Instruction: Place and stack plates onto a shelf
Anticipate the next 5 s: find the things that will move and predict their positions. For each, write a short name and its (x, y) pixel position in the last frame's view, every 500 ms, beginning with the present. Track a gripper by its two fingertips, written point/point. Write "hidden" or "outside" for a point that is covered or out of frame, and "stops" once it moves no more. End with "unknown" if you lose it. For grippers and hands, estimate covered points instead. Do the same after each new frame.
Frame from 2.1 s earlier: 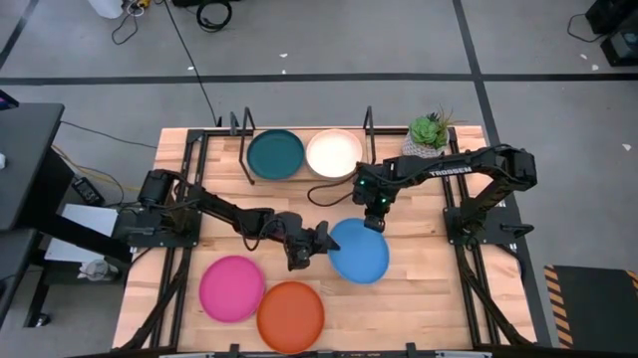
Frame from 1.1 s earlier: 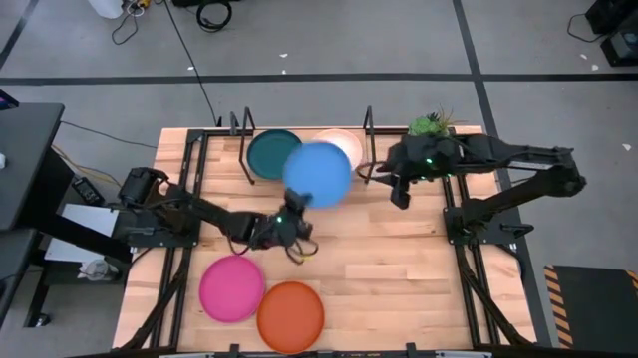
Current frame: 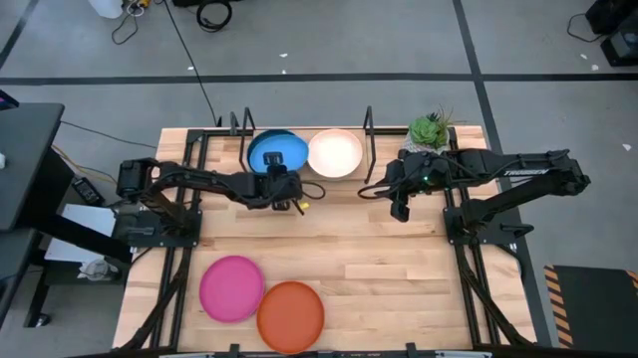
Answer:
orange plate: (290, 317) (290, 317) (290, 317) (290, 317) (290, 317) (290, 315) (289, 281) (286, 209) (287, 146) (282, 149) (277, 152)
robot's left gripper: (287, 168)/(288, 176) (290, 171)/(292, 180) (299, 198)/(299, 207) (284, 269)/(282, 279) (287, 276)/(288, 286) (285, 281)/(286, 287) (291, 249)/(291, 249) (290, 168)/(290, 168) (285, 121)/(285, 121) (276, 121)/(276, 125) (285, 130)/(285, 137)
robot's right gripper: (375, 194)/(376, 186) (375, 200)/(376, 193) (369, 212)/(370, 205) (363, 221)/(362, 214) (361, 221)/(360, 214) (362, 225)/(361, 218) (360, 222)/(359, 215) (358, 216)/(357, 209) (352, 215)/(353, 207) (347, 213)/(347, 206) (347, 208)/(347, 201)

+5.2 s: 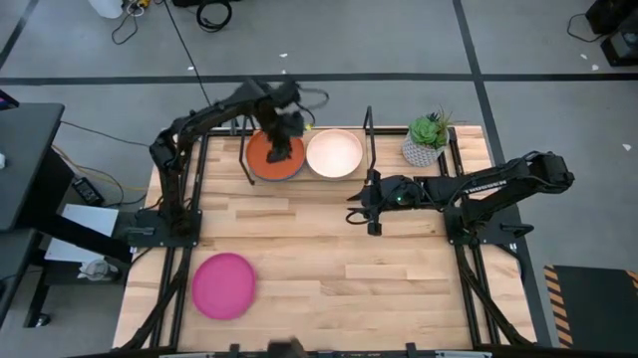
pink plate: (223, 285) (223, 285) (223, 285) (223, 285) (225, 286) (273, 255) (292, 195) (285, 160) (277, 152) stops
robot's left gripper: (291, 153)/(290, 159) (275, 220)/(276, 228) (264, 268)/(268, 276) (250, 288)/(258, 292) (252, 294)/(257, 296) (280, 293)/(280, 293) (288, 227)/(288, 228) (280, 183)/(280, 183) (275, 175)/(275, 177) (283, 171)/(284, 177) (290, 184)/(290, 188)
robot's right gripper: (347, 208)/(347, 201) (350, 215)/(349, 207) (352, 233)/(351, 226) (353, 244)/(351, 237) (356, 252)/(353, 245) (356, 252)/(353, 245) (355, 251)/(353, 243) (353, 242)/(351, 234) (352, 239)/(351, 231) (353, 232)/(352, 225) (370, 212)/(370, 209)

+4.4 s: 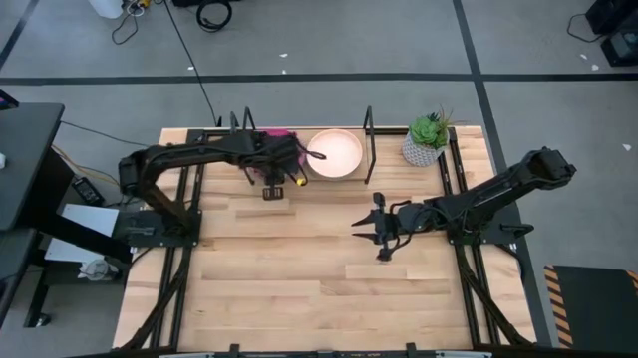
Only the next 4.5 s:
robot's left gripper: (281, 172)/(281, 178) (291, 182)/(292, 187) (283, 195)/(283, 197) (269, 203)/(269, 204) (253, 205)/(253, 205) (247, 210)/(247, 210) stops
robot's right gripper: (352, 234)/(351, 226) (366, 216)/(366, 212) (381, 203)/(381, 202) (388, 199)/(388, 198) stops

